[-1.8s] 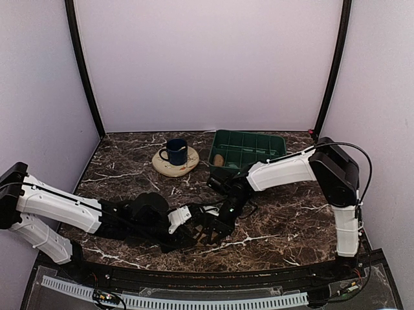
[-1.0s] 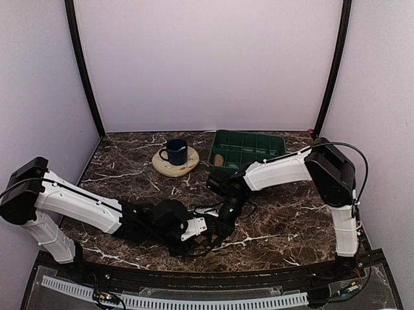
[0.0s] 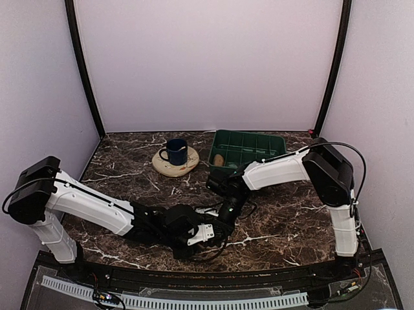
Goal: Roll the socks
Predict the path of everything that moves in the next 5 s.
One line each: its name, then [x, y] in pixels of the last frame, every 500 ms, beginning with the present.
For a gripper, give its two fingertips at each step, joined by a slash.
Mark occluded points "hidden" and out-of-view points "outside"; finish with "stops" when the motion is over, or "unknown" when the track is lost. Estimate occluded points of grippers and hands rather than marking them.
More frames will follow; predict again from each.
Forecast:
brown argyle sock: [211, 240] [212, 240] [212, 241] [209, 239] [207, 236] [202, 240] [199, 240] [195, 242] [193, 242] [190, 243] [185, 243]
robot's left gripper: [199, 240]/[201, 250] [201, 244]/[201, 245] [202, 244]/[203, 245] [202, 245]/[203, 246] [199, 244]/[200, 245] [196, 247]/[197, 248] [193, 248]/[193, 248] [189, 249]/[190, 249] [189, 251]/[189, 251] [187, 250]/[188, 250] [180, 226]/[184, 227]
robot's right gripper: [210, 246]/[210, 245] [210, 246]/[211, 245] [213, 241]/[214, 239] [217, 229]/[218, 227] [221, 220]/[223, 217] [221, 225]/[224, 218] [213, 246]/[214, 236] [204, 253]/[204, 240] [201, 252]/[200, 240] [200, 249]/[200, 246] [199, 248]/[199, 246]

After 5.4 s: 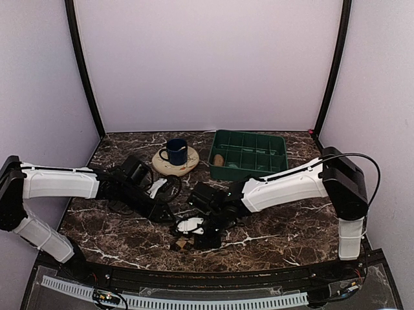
brown argyle sock: [185, 243] [186, 242] [188, 241] [188, 241] [191, 241] stops
robot's left gripper: [168, 218]/[174, 220] [163, 217]/[170, 221] [171, 229]/[177, 237] [178, 238]/[184, 250] [184, 238]/[189, 250] [187, 238]/[191, 250] [188, 242]/[189, 246] [189, 244]/[190, 246] stops
robot's right gripper: [196, 247]/[196, 245] [198, 246]/[198, 245] [198, 245]/[198, 244] [198, 245]/[198, 244] [198, 245]/[199, 244] [199, 246]/[199, 245] [199, 246]/[199, 245] [200, 246]/[202, 243] [206, 237]/[208, 234] [212, 233]/[215, 229] [213, 241]/[216, 232]

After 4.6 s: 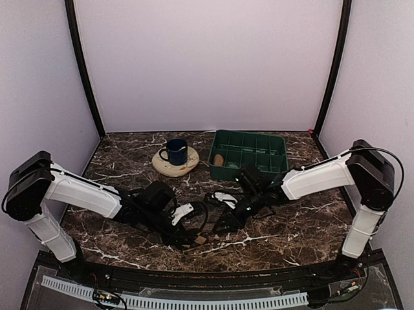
brown argyle sock: [193, 240] [193, 240] [191, 242] [190, 242] [189, 243] [188, 242] [187, 240] [189, 240] [193, 240] [183, 191] [215, 138]
robot's left gripper: [191, 242]/[191, 243] [191, 243]/[191, 244] [192, 246]/[193, 246] [192, 249]/[193, 249] [193, 249]/[193, 249] [186, 241]/[190, 242] [171, 227]/[179, 229] [162, 220]/[171, 222] [160, 210]/[169, 212] [159, 195]/[169, 196] [168, 176]/[179, 178]
robot's right gripper: [213, 232]/[216, 226] [212, 244]/[215, 233] [199, 251]/[200, 236] [199, 254]/[198, 240] [199, 249]/[198, 244] [196, 247]/[196, 243] [193, 244]/[194, 241] [193, 243]/[194, 241] [196, 241]/[197, 240] [187, 191]/[188, 192] [216, 139]/[218, 140]

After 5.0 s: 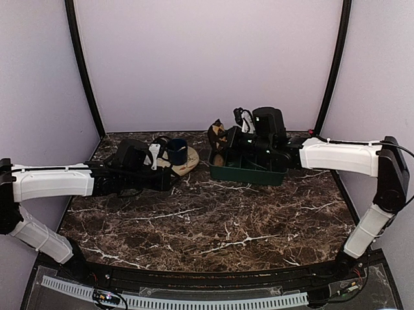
brown argyle sock: [217, 135] hidden hidden hidden [247, 162] stops
robot's left gripper: [168, 176]/[179, 178] [184, 169]/[195, 170] [196, 166]/[207, 166] [198, 164]/[209, 164] [202, 160]/[212, 161] [207, 159]/[217, 161] [208, 160]/[218, 162] [208, 160]/[218, 162] [208, 160]/[218, 162] [206, 153]/[216, 155] [154, 119]/[170, 124]
robot's right gripper: [216, 139]/[218, 140] [245, 139]/[248, 140] [249, 148]/[251, 148] [248, 155]/[250, 155] [245, 157]/[248, 157] [244, 163]/[247, 163] [246, 170]/[248, 170] [242, 162]/[253, 165] [242, 158]/[255, 162] [245, 149]/[259, 153] [261, 129]/[286, 135]

